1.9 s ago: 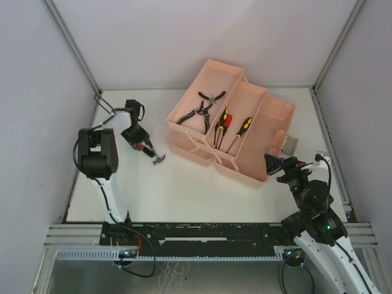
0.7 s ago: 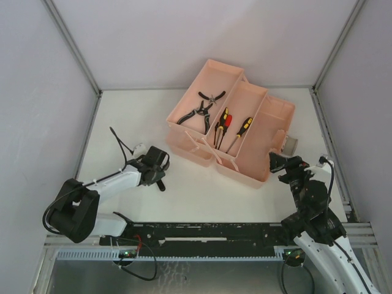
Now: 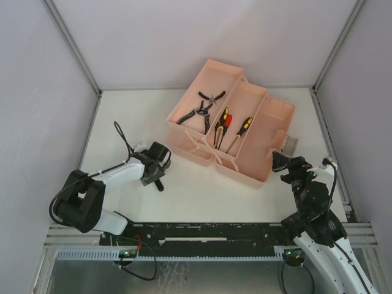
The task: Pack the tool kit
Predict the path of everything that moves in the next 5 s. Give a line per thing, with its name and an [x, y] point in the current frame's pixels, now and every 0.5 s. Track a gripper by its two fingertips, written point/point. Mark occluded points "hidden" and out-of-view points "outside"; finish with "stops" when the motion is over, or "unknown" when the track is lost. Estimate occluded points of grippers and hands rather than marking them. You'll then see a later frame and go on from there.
red and black hand tool: [155, 176] [154, 176] [153, 176] [152, 177] [156, 167] [165, 165] [174, 165] [182, 165] [182, 164] [187, 162] [229, 151]
robot's left gripper: [148, 181]/[158, 176] [148, 178]/[156, 173] [150, 175]/[154, 173] [149, 178]/[152, 175] [151, 163]/[154, 160] [178, 165]/[181, 164] [180, 162]/[182, 161] [181, 162]/[184, 160] [182, 161]/[184, 159] [178, 164]/[186, 159] [164, 167]/[179, 163]
robot's right gripper: [276, 152]/[288, 160] [277, 153]/[289, 160] [278, 153]/[290, 160] [264, 155]/[277, 157] [238, 169]/[244, 162] [200, 183]/[207, 175] [188, 178]/[196, 172] [183, 176]/[188, 173] [183, 174]/[186, 172] [189, 170]/[191, 169] [227, 155]/[229, 155]

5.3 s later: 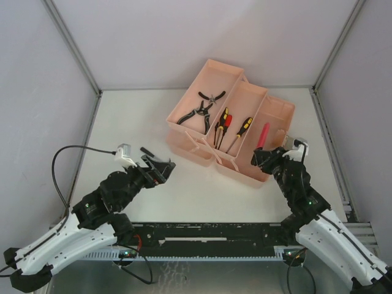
red and black hand tool: [260, 144] [256, 150] [253, 148] [247, 145] hidden hidden hidden hidden hidden hidden hidden
small claw hammer: [156, 160] [156, 160] [156, 160] [156, 160] [156, 160] [156, 160] [156, 160] [156, 160] [156, 160] [157, 159] [161, 169]
robot's left gripper: [160, 167]/[174, 163] [161, 170]/[177, 165] [160, 170]/[176, 165] [158, 172]/[175, 167] [158, 173]/[174, 167] [145, 171]/[164, 161] [136, 161]/[153, 149] [143, 159]/[157, 149] [146, 160]/[156, 153] [150, 155]/[153, 153] [154, 164]/[155, 163]
robot's right gripper: [256, 151]/[258, 152] [254, 156]/[256, 157] [251, 151]/[252, 152] [244, 147]/[246, 149] [243, 142]/[248, 146] [256, 142]/[262, 147] [266, 148]/[274, 152] [267, 151]/[276, 156] [268, 151]/[278, 156] [268, 151]/[278, 157] [265, 152]/[275, 157]

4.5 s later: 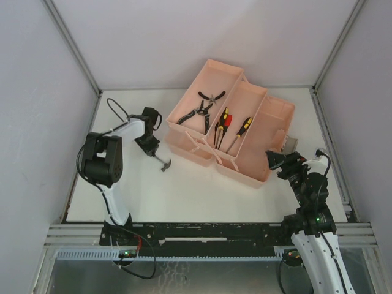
small claw hammer: [157, 159] [162, 170] [163, 176] [162, 185] [162, 183] [163, 180] [163, 178] [165, 177] stops
robot's left gripper: [151, 155]/[153, 153] [155, 164]/[156, 164] [161, 170]/[162, 169] [157, 176]/[158, 175] [156, 176]/[157, 175] [158, 174]/[159, 173] [158, 170]/[159, 169] [160, 171]/[161, 170] stops
robot's right gripper: [268, 151]/[278, 157] [265, 153]/[274, 157] [252, 157]/[260, 157] [239, 168]/[245, 163] [221, 186]/[226, 176] [195, 198]/[201, 186] [176, 190]/[184, 179] [173, 191]/[179, 183] [168, 189]/[171, 186] [170, 187]/[172, 185] [171, 187]/[173, 185]

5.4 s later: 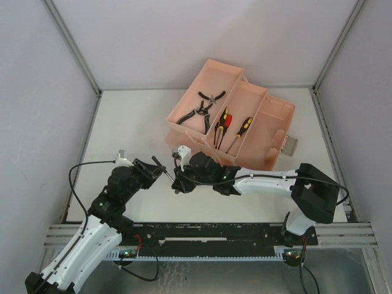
small claw hammer: [168, 175] [169, 173] [182, 165] [209, 151] [250, 140] [269, 143] [260, 142] [256, 145] [252, 148] stops
robot's left gripper: [161, 171]/[164, 167] [158, 172]/[165, 164] [150, 170]/[160, 161] [132, 169]/[146, 160] [119, 172]/[137, 164] stops
robot's right gripper: [172, 187]/[174, 185] [174, 185]/[176, 183] [182, 177]/[183, 176] [209, 167]/[211, 165] [249, 152]/[251, 151] [259, 156]/[261, 157] [254, 150]/[256, 150] [249, 153]/[251, 154] [251, 152]/[255, 154] [258, 142]/[262, 144] [251, 151]/[253, 152]

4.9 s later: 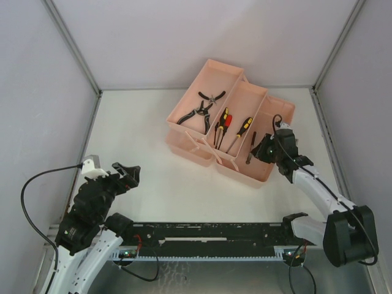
small claw hammer: [252, 148] [255, 149] [258, 150] [258, 150] [258, 150] [258, 150] [258, 150] [258, 150] [258, 150] [256, 150] [243, 151]
pink cantilever toolbox: [230, 126] [230, 126] [230, 126] [230, 126] [230, 126] [230, 126] [230, 126] [230, 126] [230, 126] [225, 127] [208, 135]
small black cutting pliers: [212, 97] [212, 97] [212, 97] [212, 97] [212, 97] [212, 97] [212, 97] [212, 97] [212, 97] [204, 103] [183, 115]
large black and grey pliers: [197, 116] [197, 116] [197, 116] [197, 116] [197, 116] [197, 116] [197, 116] [197, 116] [197, 116] [194, 123] [179, 139]
yellow and black screwdriver: [221, 127] [221, 127] [221, 127] [221, 127] [221, 127] [221, 127] [221, 127] [221, 127] [221, 127] [218, 131] [203, 142]
red screwdriver: [225, 131] [225, 131] [225, 131] [225, 131] [225, 131] [225, 131] [225, 131] [225, 131] [225, 131] [224, 135] [215, 145]
yellow and black screwdriver: [239, 135] [239, 135] [239, 135] [239, 135] [239, 135] [239, 135] [239, 135] [239, 135] [239, 135] [237, 137] [223, 144]
robot's left gripper: [120, 173]/[138, 165] [121, 173]/[139, 166] [121, 174]/[140, 166] [121, 174]/[139, 166] [121, 174]/[139, 166] [135, 164]/[154, 156] [147, 142]/[163, 134] [160, 142]/[172, 136] [167, 137]/[172, 135] [168, 146]/[170, 146] [152, 170]/[153, 170]
robot's right gripper: [253, 151]/[254, 152] [248, 151]/[249, 152] [253, 154]/[254, 154] [246, 160]/[253, 161] [246, 168]/[253, 168] [241, 173]/[248, 171] [235, 175]/[240, 171] [237, 171]/[243, 167] [251, 161]/[259, 160] [270, 159]/[278, 162] [272, 161]/[280, 165]

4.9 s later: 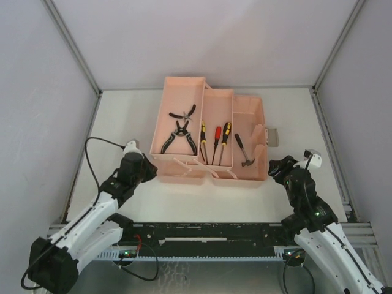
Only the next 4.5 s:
small claw hammer: [244, 151] [236, 153] [236, 153] [236, 153] [236, 153] [236, 153] [236, 153] [234, 154] [230, 155] [229, 155]
pink cantilever toolbox: [209, 134] [202, 138] [203, 138] [203, 138] [203, 138] [203, 138] [202, 138] [200, 140] [196, 142] [193, 140]
small black cutting pliers: [184, 114] [174, 120] [174, 119] [174, 119] [174, 119] [174, 119] [174, 120] [171, 123] [168, 126] [177, 122]
large black and grey pliers: [180, 138] [172, 145] [173, 144] [173, 144] [173, 145] [173, 145] [172, 145] [171, 148] [171, 151] [178, 148]
yellow and black screwdriver: [204, 141] [197, 148] [197, 147] [197, 147] [197, 147] [197, 148] [197, 148] [195, 150] [192, 153] hidden
red screwdriver: [216, 145] [207, 149] [209, 149] [210, 149] [210, 149] [210, 149] [210, 149] [208, 151] [205, 153] [205, 152]
yellow and black screwdriver: [224, 143] [217, 148] [217, 147] [217, 147] [217, 147] [217, 148] [217, 148] [215, 149] stops
robot's left gripper: [154, 168]/[155, 167] [147, 177]/[149, 176] [140, 177]/[152, 172] [136, 172]/[147, 165] [138, 166]/[150, 159] [145, 164]/[152, 159] [149, 163]/[152, 161] [148, 165]/[148, 165] [141, 166]/[141, 166] [137, 159]/[137, 159]
robot's right gripper: [272, 161]/[280, 165] [271, 155]/[278, 159] [258, 164]/[266, 167] [262, 162]/[269, 165] [263, 160]/[270, 163] [262, 163]/[269, 166] [255, 162]/[262, 165] [253, 162]/[259, 166] [248, 163]/[253, 167] [246, 163]/[250, 166]

